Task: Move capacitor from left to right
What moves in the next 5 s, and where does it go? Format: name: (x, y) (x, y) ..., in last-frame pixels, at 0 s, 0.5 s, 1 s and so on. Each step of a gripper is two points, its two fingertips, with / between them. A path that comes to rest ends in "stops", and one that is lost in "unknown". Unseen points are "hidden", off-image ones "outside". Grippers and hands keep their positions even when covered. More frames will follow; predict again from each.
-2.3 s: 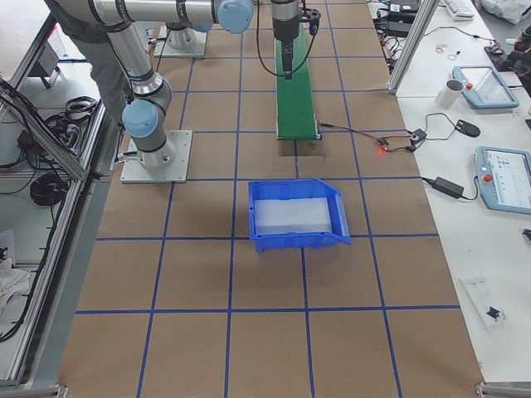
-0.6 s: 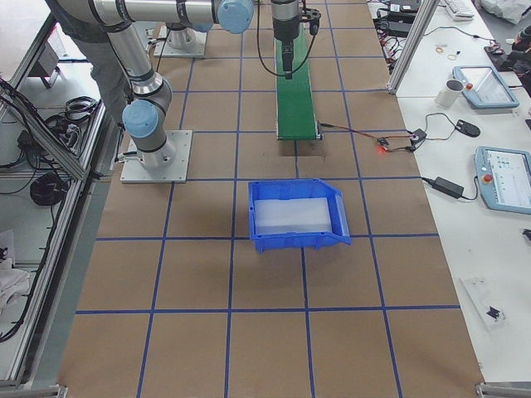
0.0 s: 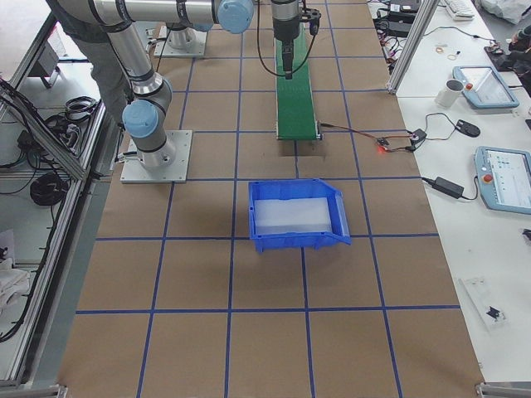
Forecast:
robot's left gripper: outside outside outside outside outside outside outside outside outside (294, 7)/(292, 10) (295, 15)/(294, 19)

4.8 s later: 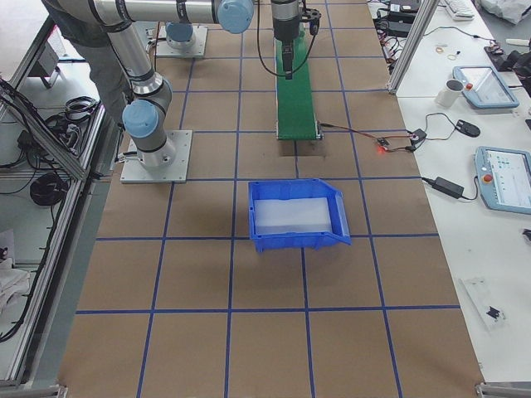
robot's left gripper: (295, 12)/(293, 16) (294, 17)/(293, 21) (292, 18)/(292, 22) (287, 22)/(287, 25) (285, 24)/(285, 28) (287, 16)/(287, 25) outside/(299, 7) outside outside outside outside
robot's right gripper: (290, 64)/(289, 80) (290, 64)/(289, 80) (290, 64)/(289, 79) (290, 64)/(289, 79) (290, 64)/(289, 80) (290, 64)/(289, 79) (290, 64)/(289, 79) (290, 64)/(289, 80) (289, 68)/(290, 84) (296, 74)/(298, 91) (299, 81)/(300, 99)

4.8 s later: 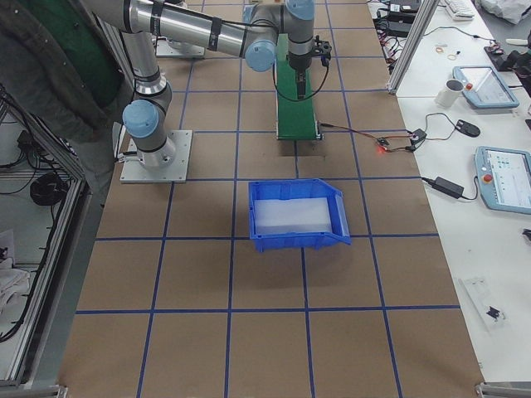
small dark capacitor: hidden hidden hidden hidden hidden hidden hidden hidden hidden (294, 102) (296, 115)
robot's right gripper: (299, 81)/(300, 98) (300, 80)/(300, 99) (298, 88)/(299, 106) (296, 95)/(295, 112) (292, 89)/(291, 106) (291, 85)/(290, 102) (291, 82)/(291, 99) (292, 90)/(292, 105) (295, 92)/(294, 107) (292, 98)/(291, 104) (296, 105)/(295, 111)

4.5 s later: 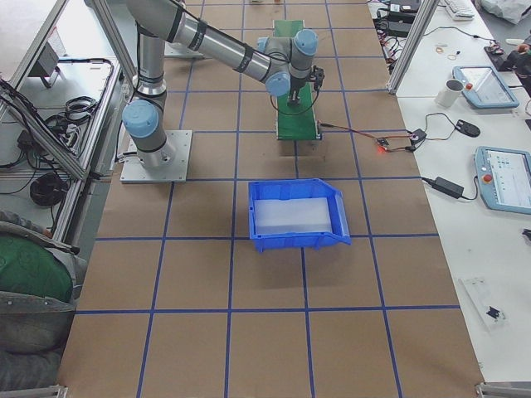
small dark capacitor: (294, 102) (296, 116) (298, 130) (298, 148) (294, 175) (289, 203) (291, 215) (296, 217) (297, 216) stops
robot's right gripper: (292, 98)/(291, 105) (297, 105)/(296, 112) (301, 114)/(301, 120) (293, 144)/(294, 150) (274, 187)/(276, 195) (278, 203)/(279, 212) (283, 209)/(285, 218) (291, 210)/(293, 219) (297, 199)/(300, 217) (295, 184)/(299, 208) (288, 146)/(288, 169)

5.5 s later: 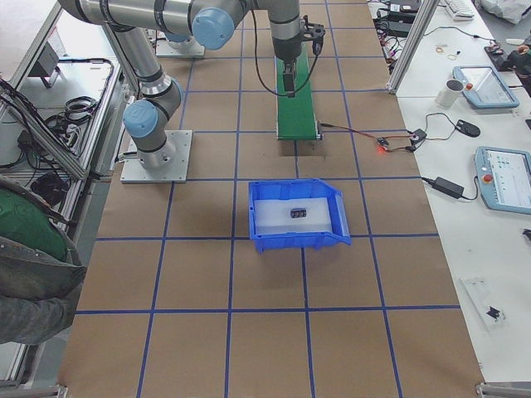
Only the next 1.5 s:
robot's right gripper: (293, 86)/(292, 106) (291, 57)/(289, 75) (286, 49)/(283, 66) (285, 48)/(282, 66)

